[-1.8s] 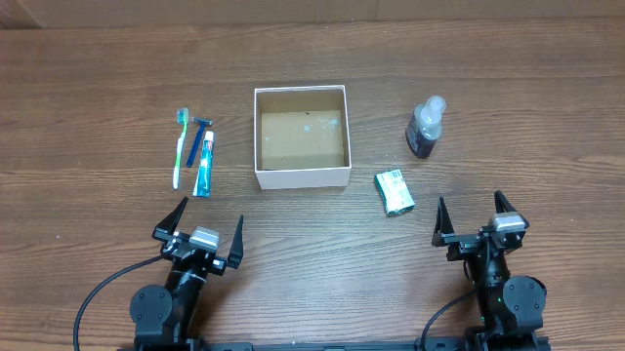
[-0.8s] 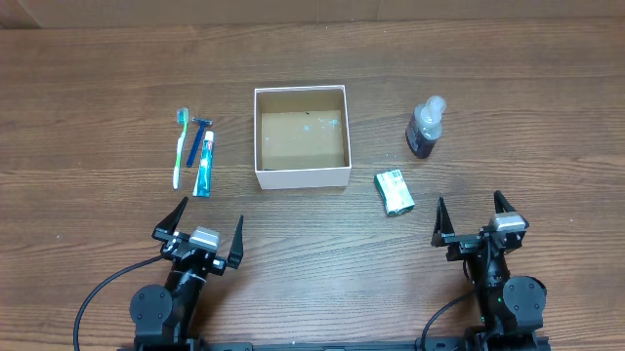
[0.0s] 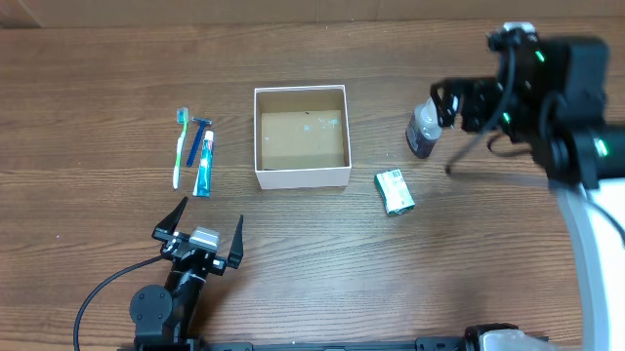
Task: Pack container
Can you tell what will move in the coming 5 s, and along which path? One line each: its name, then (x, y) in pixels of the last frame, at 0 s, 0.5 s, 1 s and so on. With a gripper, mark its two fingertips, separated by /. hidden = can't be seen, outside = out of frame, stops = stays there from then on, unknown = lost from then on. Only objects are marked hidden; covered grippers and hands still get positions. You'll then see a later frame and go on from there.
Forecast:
clear pump bottle with dark liquid: (425, 128) (425, 128) (425, 128) (425, 128) (426, 129) (421, 129) (365, 113) (309, 97) (285, 116) hidden hidden
robot's right gripper: (431, 90)/(485, 87) (411, 101)/(452, 101) (418, 103)/(452, 103) (421, 104)/(445, 104) (428, 110)/(437, 110) (443, 77)/(451, 77) (362, 34)/(372, 34) (308, 53)/(317, 54) (294, 89)/(302, 90) (289, 86)/(297, 88) (288, 91)/(296, 92)

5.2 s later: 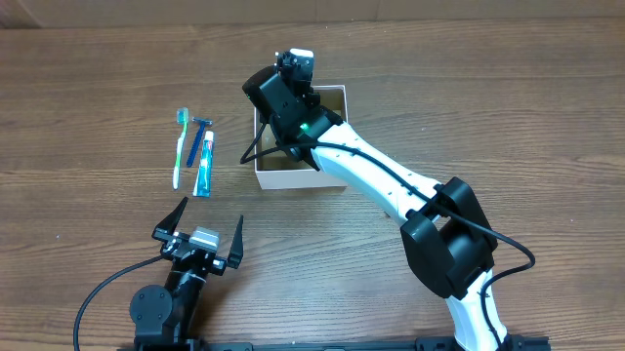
green and white soap packet: (394, 192) (394, 192) (394, 192) (394, 192) (396, 190) (400, 187) (403, 184) (407, 186) (370, 124) (318, 92) (318, 120)
robot's right gripper: (282, 91)/(298, 93) (256, 82)/(290, 82) (336, 62)/(393, 64) (388, 116)/(439, 118) (375, 174)/(419, 173) (375, 198)/(416, 196) (392, 186)/(416, 183) (393, 180)/(413, 178) (369, 89)/(392, 87) (309, 92)/(332, 88) (309, 109)/(329, 108)

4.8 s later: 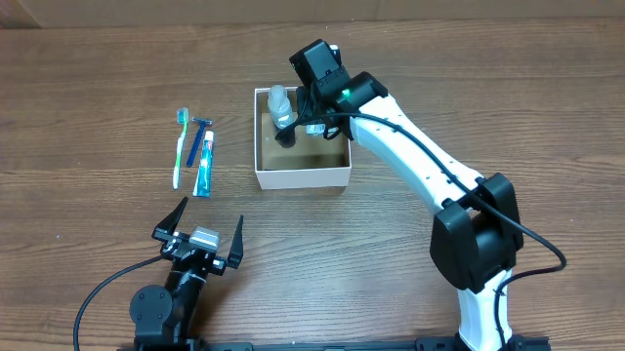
green and white soap packet: (318, 117) (317, 125) (316, 131) stops
robot's left gripper: (187, 201)/(239, 217) (187, 201)/(239, 217) (187, 201)/(239, 217) (187, 201)/(239, 217) (187, 201)/(239, 217) (182, 201)/(235, 216) (145, 163)/(210, 177) (191, 133)/(237, 138) (201, 160)/(239, 156) (205, 158)/(226, 156) (204, 159)/(222, 157)
robot's right gripper: (309, 106)/(330, 104) (309, 122)/(329, 121) (306, 123)/(331, 121) (304, 121)/(333, 118) (333, 62)/(386, 63) (537, 62)/(587, 98) stops

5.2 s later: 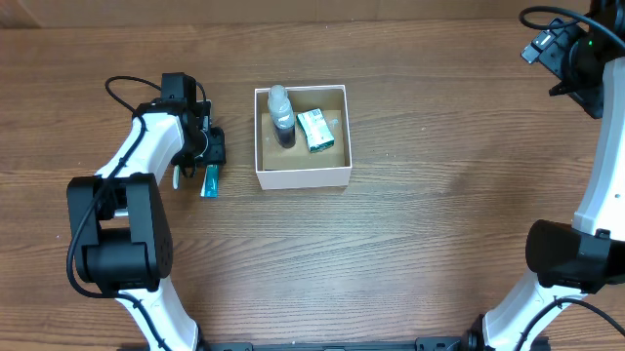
green and white soap packet: (315, 131) (315, 131) (315, 131) hidden hidden hidden hidden (317, 144) stops
teal toothpaste tube: (212, 165) (212, 164) (210, 161) (243, 157) (285, 153) (309, 155) (308, 169) (308, 179) stops
white open cardboard box: (303, 137) (303, 137) (303, 137) (303, 137) (303, 137) (303, 140) (302, 147) (302, 152) stops
robot's left gripper: (202, 159)/(223, 156) (208, 162)/(220, 160) (212, 165)/(214, 165) (228, 83)/(231, 84) (321, 127)/(322, 129) (315, 157)/(315, 159) (311, 151)/(310, 181) (318, 91)/(327, 128) (190, 58)/(245, 80) (181, 133)/(218, 128) (186, 144)/(216, 141)

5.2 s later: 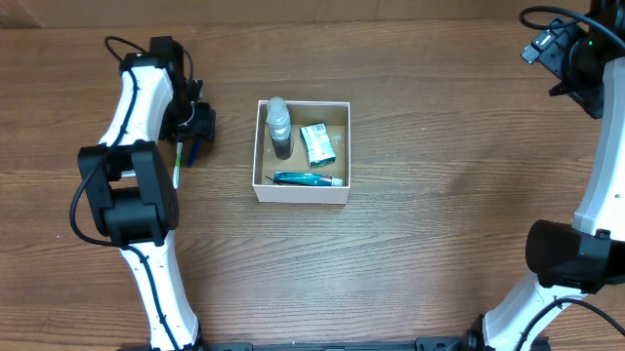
blue razor: (197, 141) (197, 141) (196, 141) (194, 141) (199, 142) (204, 125) (208, 81) (308, 130) (311, 150) (299, 162) hidden
robot's left gripper: (185, 140)/(213, 139) (196, 142)/(219, 143) (192, 142)/(217, 143) (188, 142)/(209, 143) (198, 140)/(207, 140) (202, 145)/(205, 145) (211, 74)/(214, 75) (316, 119)/(317, 121) (317, 142)/(318, 144) (305, 159)/(306, 161) (300, 158)/(303, 167)

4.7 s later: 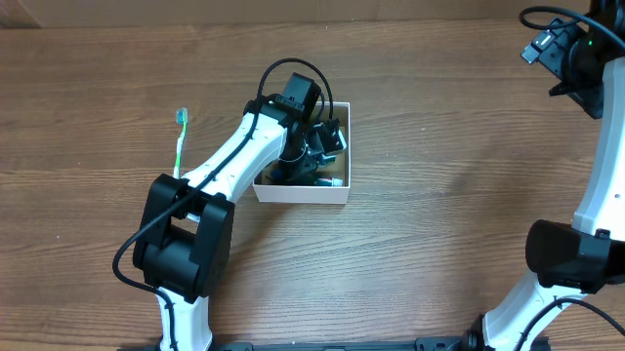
green and white toothbrush: (180, 147) (180, 147) (180, 147) (180, 147) (180, 147) (180, 147) (184, 147) (187, 148) (206, 129) (293, 98) (299, 129)
robot's left gripper: (301, 161)/(302, 163) (313, 152)/(317, 166) (307, 83)/(334, 128) (131, 115)/(184, 108) (164, 148)/(207, 145) (170, 147)/(210, 146) (182, 151)/(201, 150) (187, 150)/(188, 150) (189, 120)/(190, 120) (286, 103)/(286, 104) (294, 133)/(294, 134)

